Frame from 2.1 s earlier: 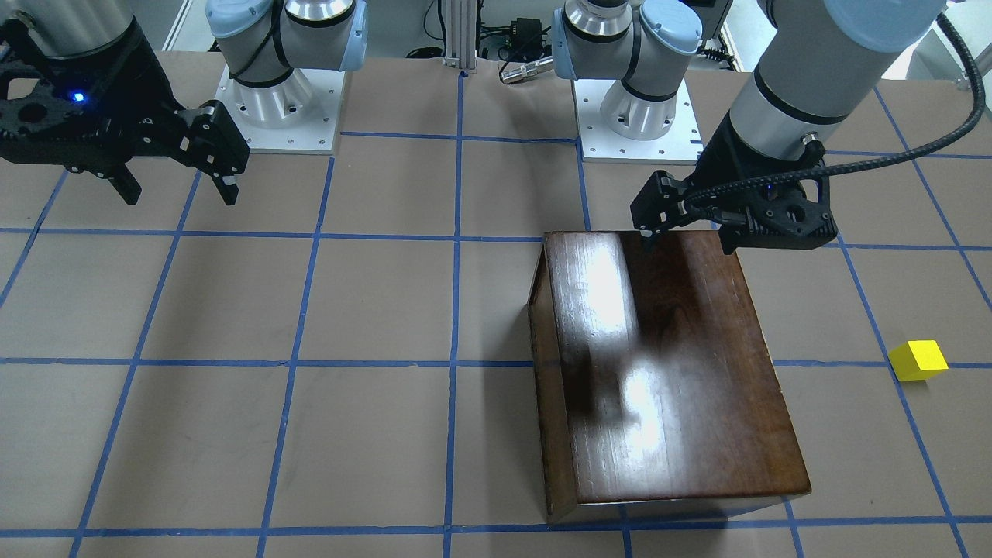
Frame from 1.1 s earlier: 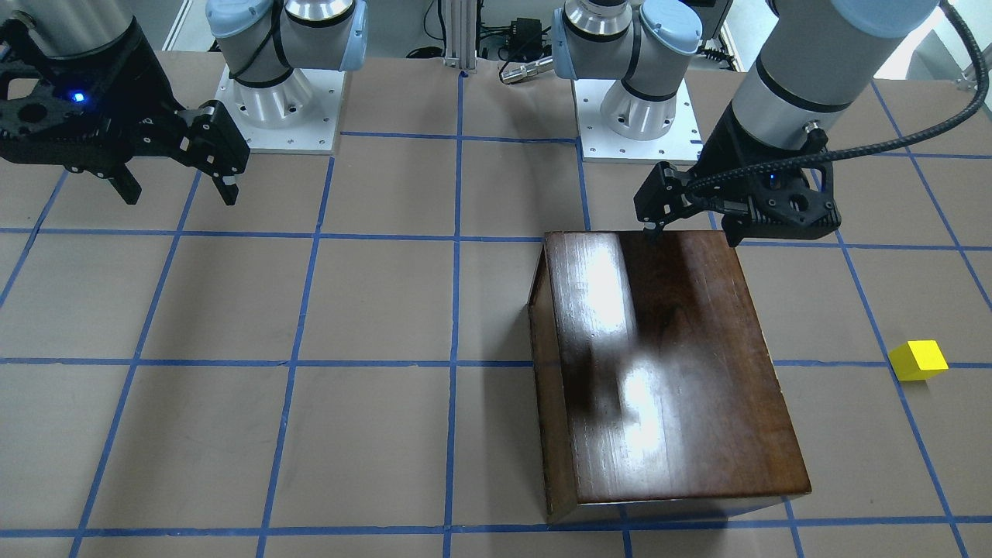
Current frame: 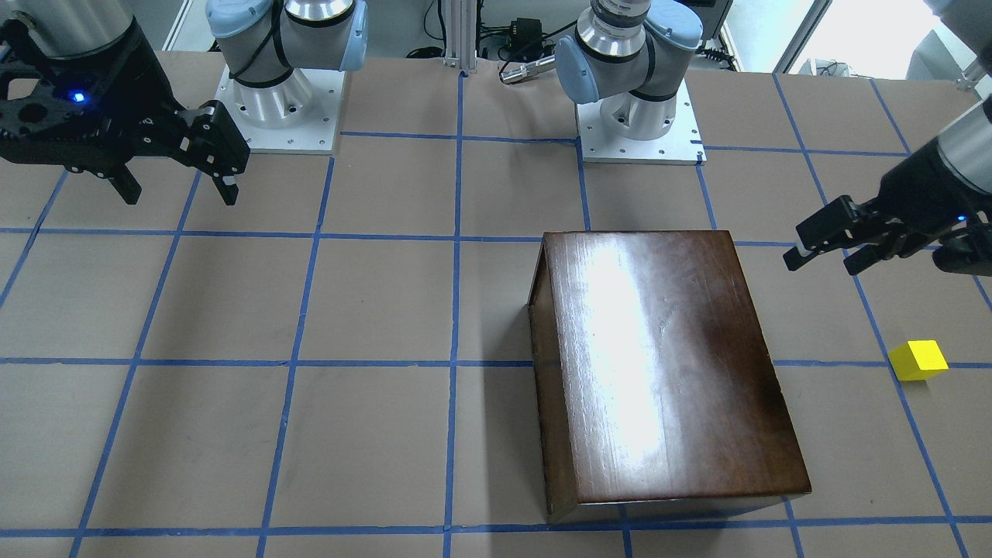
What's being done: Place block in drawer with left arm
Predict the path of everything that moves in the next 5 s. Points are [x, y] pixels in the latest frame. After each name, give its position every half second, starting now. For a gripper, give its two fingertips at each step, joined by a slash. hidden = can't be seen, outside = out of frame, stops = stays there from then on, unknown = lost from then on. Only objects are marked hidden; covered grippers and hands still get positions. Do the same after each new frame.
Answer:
robot's left gripper: [839, 269]/[783, 265] [834, 318]/[789, 306] [827, 347]/[784, 334] [822, 351]/[777, 342] [815, 356]/[771, 349] [806, 359]/[764, 352] [799, 367]/[755, 358] stops

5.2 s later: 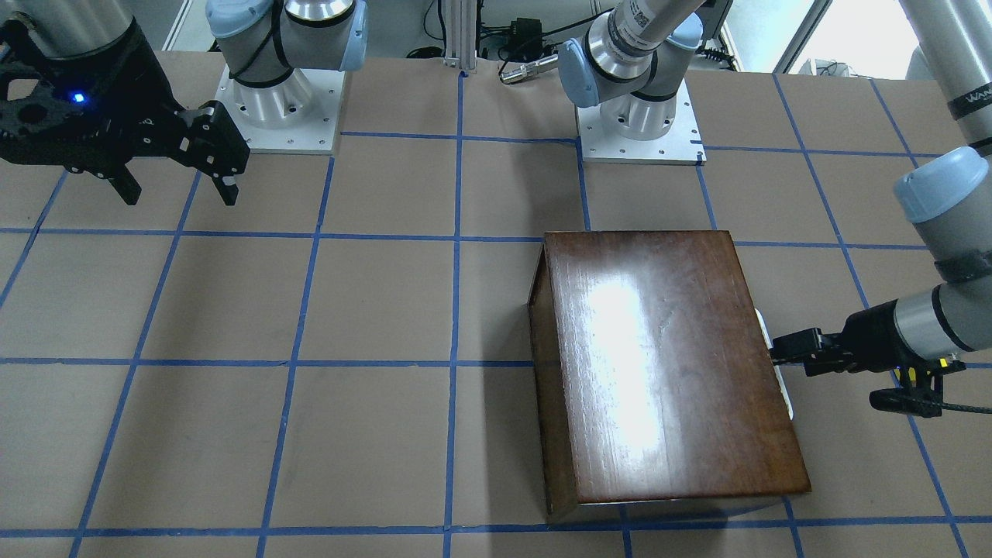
wooden drawer: [682, 363] [692, 363] [703, 363] [713, 363] [723, 363] [732, 363] [739, 363] [747, 363] [753, 363] [758, 363] [763, 363]
robot's left gripper: [802, 369]/[759, 362] [811, 366]/[769, 360] [823, 363]/[783, 358] [834, 358]/[795, 355] [844, 357]/[805, 354] [852, 357]/[813, 353] [858, 355]/[820, 352] [867, 353]/[830, 350] [871, 352]/[834, 349] [879, 349]/[843, 347] [895, 346]/[857, 343]

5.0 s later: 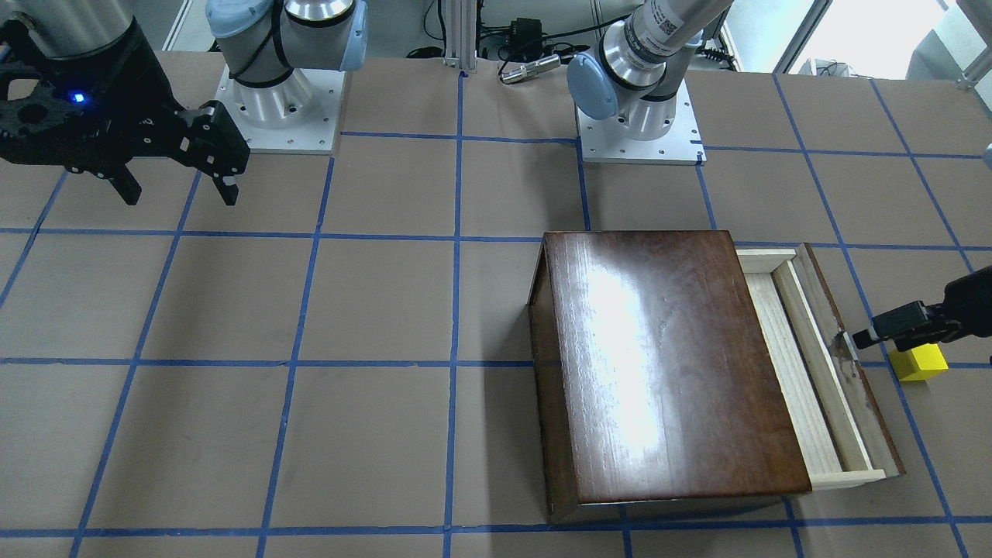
robot's left gripper: [893, 346]/[855, 343] [942, 343]/[896, 337] outside/[937, 324] [990, 371]/[939, 325] [960, 374]/[922, 325] [951, 372]/[917, 323] [944, 373]/[913, 324] [935, 376]/[905, 328] [928, 380]/[901, 333] [919, 375]/[902, 343] [917, 373]/[902, 345]

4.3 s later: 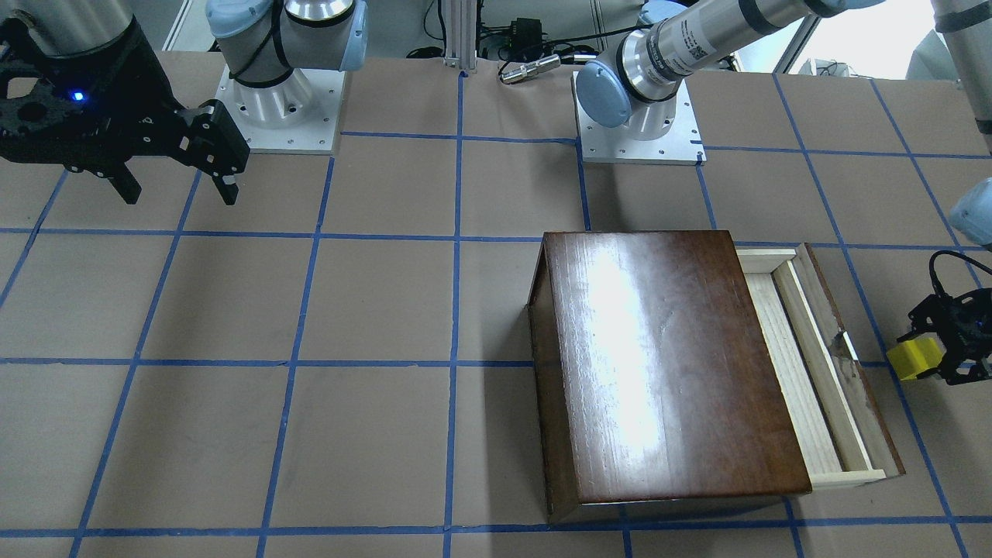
yellow block: [916, 358] [930, 356] [944, 353] [957, 350] [917, 348] [874, 347] [845, 347] [828, 349] [812, 351] [804, 355] [799, 359]
robot's left gripper: [923, 377]/[901, 339] [917, 373]/[902, 345] [919, 373]/[904, 345] [958, 370]/[940, 341] [965, 369]/[944, 335] [898, 365]/[879, 328] [830, 371]/[816, 333] [818, 371]/[805, 334] [812, 372]/[799, 336] [803, 378]/[791, 342] [805, 385]/[789, 339]

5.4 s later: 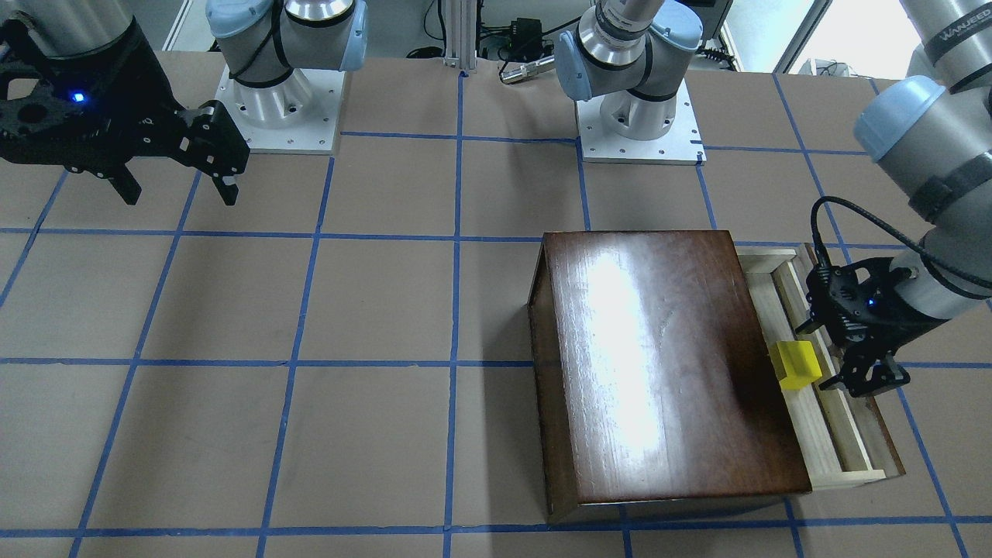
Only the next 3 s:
robot's left gripper: [824, 385]/[802, 334] [869, 357]/[822, 307] [821, 302]/[753, 263] [779, 280]/[700, 254] [740, 268]/[660, 254] [739, 259]/[660, 253] [737, 255]/[660, 251]

